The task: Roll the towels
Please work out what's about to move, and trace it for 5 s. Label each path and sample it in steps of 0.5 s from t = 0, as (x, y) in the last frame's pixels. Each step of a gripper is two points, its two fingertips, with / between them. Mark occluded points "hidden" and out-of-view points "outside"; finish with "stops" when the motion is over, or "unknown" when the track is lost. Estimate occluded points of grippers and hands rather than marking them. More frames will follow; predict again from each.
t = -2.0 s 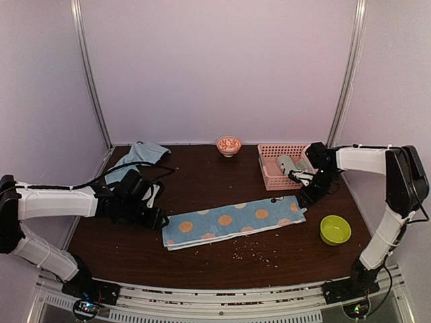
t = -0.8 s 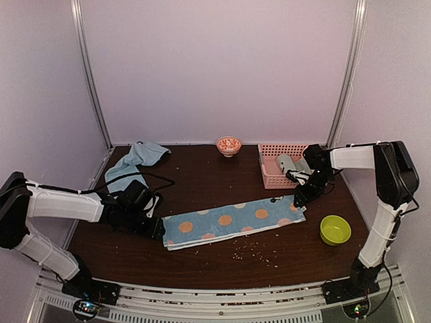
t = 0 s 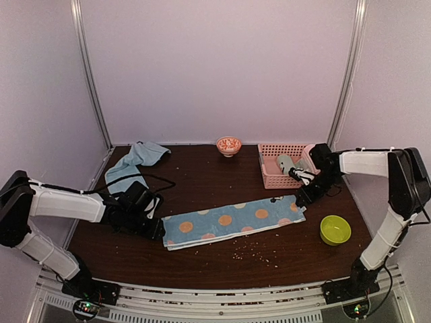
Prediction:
blue polka-dot towel: (233, 221) (233, 221) (234, 221) (234, 221) (236, 220) (230, 221) (220, 223) (213, 225) (208, 226) (206, 226) (203, 227)
robot's left gripper: (154, 230)/(164, 233) (154, 230)/(164, 233) (154, 231)/(164, 234) (154, 231)/(164, 234) (151, 232)/(161, 234) (152, 231)/(162, 233) (153, 230)/(162, 232) (153, 230)/(162, 232) (159, 230)/(167, 230) (164, 230)/(172, 230) (163, 236)/(163, 236)
robot's right gripper: (297, 204)/(302, 201) (295, 208)/(300, 205) (295, 208)/(299, 206) (297, 207)/(298, 207) (297, 196)/(298, 195) (277, 191)/(277, 191) (243, 197)/(243, 197) (217, 204)/(217, 204) (200, 208)/(200, 208) (189, 216)/(189, 216) (183, 217)/(183, 217)

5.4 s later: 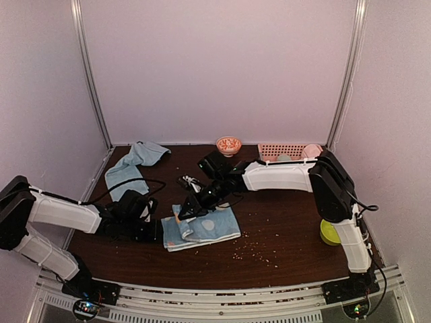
robot's left gripper: (164, 236)/(164, 236) (164, 236)/(164, 236) (162, 237)/(162, 237) (153, 223)/(154, 223) (170, 224)/(170, 224) (176, 216)/(177, 216) (185, 186)/(188, 187) (219, 234)/(219, 234) (216, 255)/(216, 255) (189, 221)/(197, 226) (191, 211)/(191, 211)
robot's right gripper: (180, 218)/(180, 218) (178, 223)/(178, 223) (173, 224)/(177, 224) (201, 200)/(203, 198) (217, 204)/(218, 203) (231, 212)/(232, 210) (243, 231)/(244, 228) (263, 198)/(264, 196) (267, 200)/(269, 197) (268, 184)/(270, 181) (265, 176)/(278, 162)

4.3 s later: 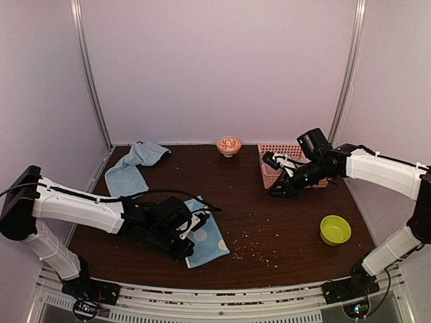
blue polka-dot towel: (199, 232) (199, 232) (202, 230) (203, 227) (203, 227) (203, 227) (203, 227) (204, 225) (207, 223) (212, 226) (212, 226)
robot's left gripper: (191, 252)/(192, 253) (182, 206)/(183, 206) (204, 210)/(204, 210) (197, 200)/(204, 204) (171, 220)/(181, 232) (170, 229)/(180, 243) (164, 229)/(173, 238) (170, 237)/(180, 249) (204, 242)/(210, 258) (215, 249)/(218, 261) (221, 248)/(224, 257)
robot's right gripper: (268, 194)/(270, 190) (263, 171)/(279, 156) (265, 178)/(277, 165) (270, 180)/(281, 165) (255, 206)/(258, 189) (228, 258)/(225, 240) (216, 259)/(213, 246) (222, 250)/(221, 248) (226, 246)/(225, 246) (230, 251)/(230, 251) (230, 251)/(230, 251)

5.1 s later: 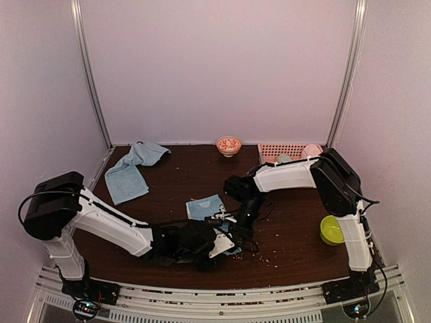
blue polka-dot towel: (212, 226) (212, 226) (215, 226) (216, 225) (216, 225) (216, 225) (214, 224) (217, 234) (220, 235) stops
robot's left gripper: (222, 248)/(225, 256) (222, 253)/(222, 254) (224, 251)/(224, 251) (225, 248)/(225, 248) (225, 247)/(225, 248) (225, 247)/(225, 247) (221, 245)/(223, 246) (180, 207)/(189, 213) (225, 231)/(229, 247) (225, 257)/(226, 268) (228, 260)/(228, 261)
robot's right gripper: (230, 251)/(230, 251) (230, 252)/(230, 251) (252, 204)/(252, 201) (259, 203)/(257, 197) (239, 244)/(238, 237) (234, 251)/(231, 243) (227, 247)/(227, 246) (235, 264)/(235, 263) (236, 259)/(236, 259) (235, 259)/(235, 259) (239, 252)/(238, 250)

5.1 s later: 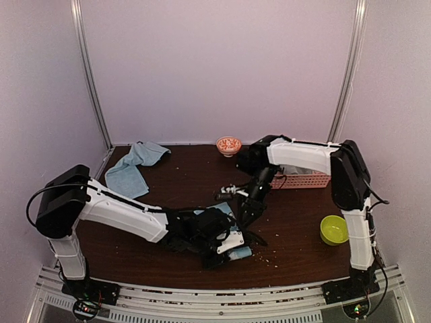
blue polka-dot towel: (222, 233) (219, 225) (220, 227) (220, 227) (219, 232) (221, 238) (226, 233) (226, 233) (228, 234) (233, 236) (233, 236)
robot's left gripper: (227, 257)/(228, 258) (223, 248)/(223, 248) (224, 249)/(224, 249) (224, 249)/(224, 249) (214, 238)/(218, 242) (198, 188)/(205, 203) (222, 246)/(224, 259) (224, 250)/(225, 258) (227, 254)/(227, 255) (233, 254)/(233, 254) (233, 253)/(233, 253)
robot's right gripper: (242, 229)/(240, 225) (269, 166)/(268, 158) (245, 245)/(242, 236) (234, 252)/(231, 242) (229, 249)/(228, 247) (233, 255)/(233, 254) (235, 253)/(235, 253) (236, 253)/(235, 253) (239, 241)/(238, 238) (261, 161)/(259, 151) (259, 256)/(255, 244)

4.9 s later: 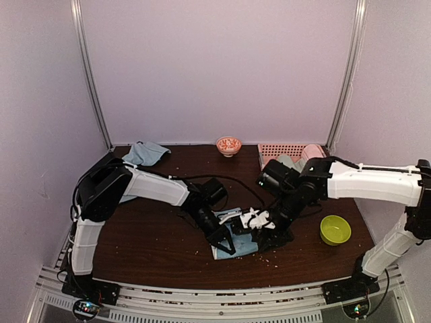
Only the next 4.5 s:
robot's left gripper: (233, 253)/(233, 253) (232, 253)/(233, 253) (219, 244)/(223, 249) (194, 199)/(201, 211) (227, 249)/(227, 264) (228, 255)/(228, 261) (229, 258)/(229, 261) (233, 260)/(233, 263) (232, 256)/(233, 258) (233, 256)/(234, 258)
robot's right gripper: (258, 252)/(254, 240) (245, 255)/(241, 241) (240, 257)/(239, 254) (240, 260)/(239, 258) (240, 260)/(239, 259) (240, 260)/(239, 259) (247, 245)/(246, 242) (236, 228)/(237, 225) (260, 163)/(258, 155) (258, 261)/(253, 249)

